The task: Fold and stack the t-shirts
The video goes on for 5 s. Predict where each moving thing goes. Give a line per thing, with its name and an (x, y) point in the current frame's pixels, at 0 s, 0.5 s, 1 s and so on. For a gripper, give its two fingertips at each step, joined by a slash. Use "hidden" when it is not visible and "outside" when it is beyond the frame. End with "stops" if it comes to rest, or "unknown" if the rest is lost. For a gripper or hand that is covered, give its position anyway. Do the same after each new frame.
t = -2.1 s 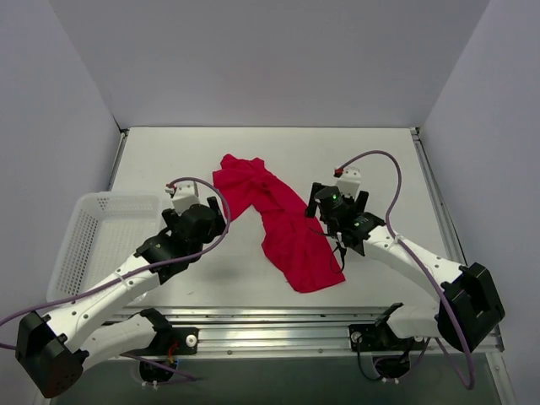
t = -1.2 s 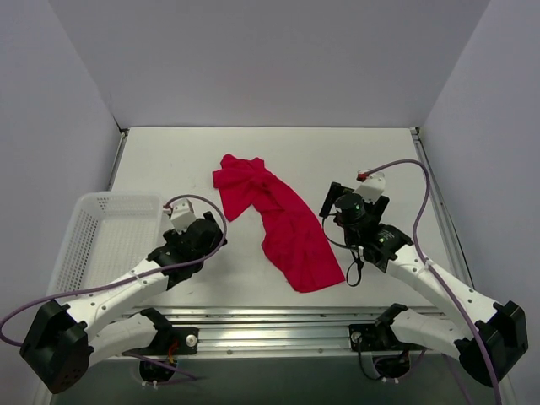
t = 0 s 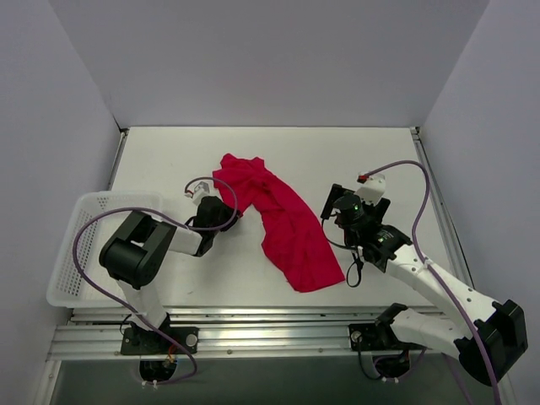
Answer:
left gripper: (221, 214)/(240, 216) (226, 210)/(235, 212) (226, 209)/(230, 211) (219, 208)/(224, 211) (219, 208)/(224, 211) (219, 208)/(224, 211) (220, 208)/(224, 211) (220, 208)/(225, 211) (222, 207)/(226, 210) stops
right gripper: (336, 185)/(386, 199) (328, 219)/(374, 232) (315, 243)/(351, 254) (307, 250)/(331, 258) (305, 250)/(325, 256) (306, 251)/(319, 255) (306, 251)/(318, 255) (305, 253)/(313, 256) (305, 255)/(310, 257) stops

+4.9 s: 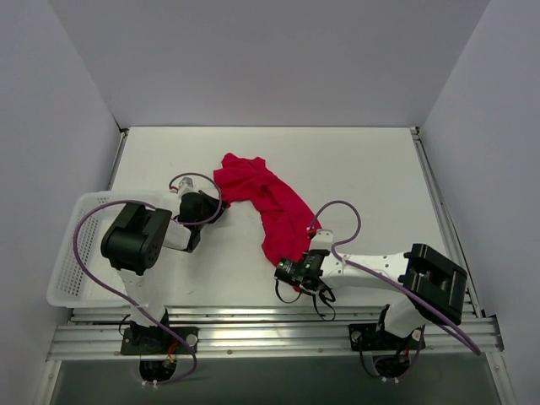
red t-shirt: (279, 219) (279, 219) (275, 214) (266, 205) (252, 213) (285, 227) (293, 230) (290, 226) stops
left gripper: (224, 204)/(228, 207) (224, 204)/(228, 207) (193, 185)/(198, 190) (141, 148)/(146, 150) (107, 112)/(114, 115) (172, 125)/(179, 129) (196, 123)/(205, 124) (166, 83)/(188, 73) (191, 131)/(213, 119) (213, 144)/(234, 131) (217, 147)/(235, 136)
right gripper: (304, 255)/(309, 256) (305, 256)/(310, 257) (329, 219)/(334, 220) (391, 173)/(396, 173) (434, 150)/(440, 148) (380, 146)/(386, 146) (356, 147)/(371, 149) (354, 129)/(395, 136) (350, 152)/(404, 158) (349, 162)/(403, 167) (349, 165)/(403, 170)

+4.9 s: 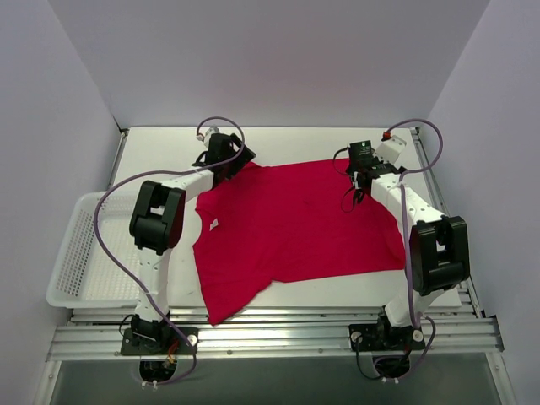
red t-shirt: (289, 225) (289, 225) (289, 225) (289, 225) (289, 225) (289, 224) (289, 224) (289, 224) (289, 223) (294, 217) (298, 212)
left gripper: (216, 146)/(235, 134) (225, 152)/(236, 148) (225, 152)/(236, 148) (228, 147)/(237, 143) (234, 145)/(240, 143) (226, 114)/(238, 103) (194, 92)/(213, 81) (201, 140)/(218, 139) (211, 152)/(223, 155) (219, 146)/(226, 148) (219, 140)/(225, 143)
right gripper: (349, 165)/(403, 170) (349, 165)/(403, 170) (345, 166)/(399, 170) (342, 169)/(393, 171) (339, 170)/(387, 173) (337, 170)/(382, 172) (337, 170)/(380, 171) (334, 165)/(367, 166) (339, 166)/(354, 166) (344, 159)/(352, 159) (347, 152)/(353, 152)

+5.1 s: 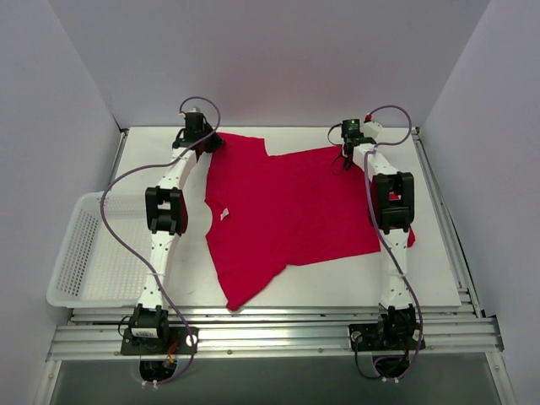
red t-shirt: (298, 211) (300, 213) (300, 213) (300, 212) (300, 211) (296, 202) (291, 197) stops
left gripper: (219, 139)/(224, 142) (185, 113)/(196, 107) (183, 111)/(194, 105) (222, 171)/(231, 173) (230, 157)/(235, 160) (221, 138)/(231, 136) (195, 138)/(218, 126) (177, 188)/(210, 173) (196, 255)/(224, 245) (201, 264)/(222, 254) (208, 256)/(219, 250)
right gripper: (347, 151)/(353, 151) (335, 150)/(364, 152) (333, 160)/(369, 161) (343, 152)/(388, 154) (345, 162)/(376, 165) (342, 160)/(378, 162) (329, 166)/(377, 170) (315, 194)/(360, 209) (301, 221)/(345, 230) (297, 214)/(342, 221) (298, 214)/(344, 221)

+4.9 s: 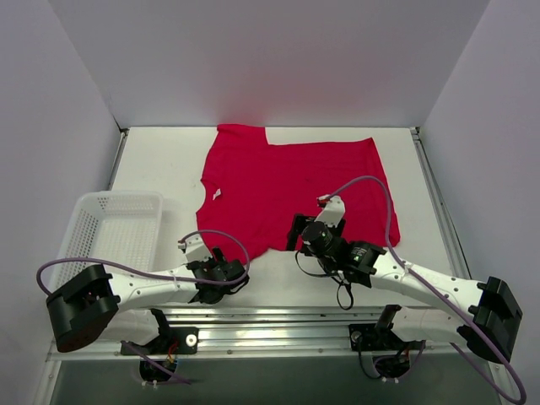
left gripper: (206, 256)/(218, 249) (217, 240)/(223, 238) (216, 187)/(223, 185) (210, 164)/(224, 158) (177, 162)/(198, 150) (164, 172)/(187, 159) (162, 176)/(185, 163) stops
right gripper: (297, 214)/(343, 221) (301, 211)/(347, 218) (300, 207)/(346, 213) (283, 206)/(327, 211) (244, 211)/(283, 212) (228, 214)/(266, 215) (230, 216)/(269, 217) (235, 217)/(265, 216) (242, 220)/(258, 220) (246, 222)/(252, 222) (247, 222)/(253, 222)

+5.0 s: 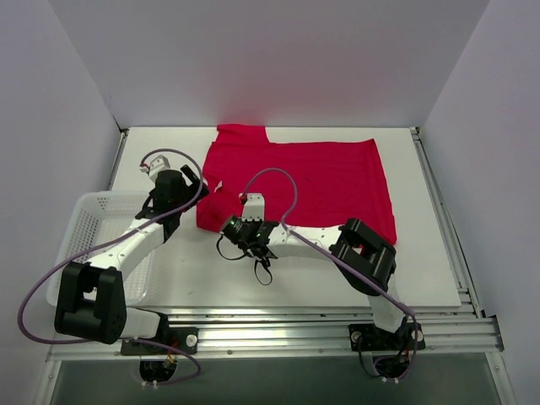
left gripper: (162, 179)/(185, 165) (161, 181)/(184, 167) (164, 185)/(188, 172) (182, 196)/(206, 185) (184, 197)/(208, 186) (179, 195)/(204, 183) (171, 195)/(196, 184) (184, 232)/(212, 220) (200, 260)/(222, 246) (215, 260)/(229, 253) (222, 257)/(229, 255)
right gripper: (247, 222)/(253, 222) (251, 225)/(257, 225) (253, 224)/(260, 224) (250, 218)/(269, 217) (247, 224)/(290, 223) (230, 239)/(264, 239) (221, 248)/(255, 249) (264, 209)/(320, 215) (343, 201)/(403, 224) (355, 204)/(417, 229) (347, 205)/(407, 228)

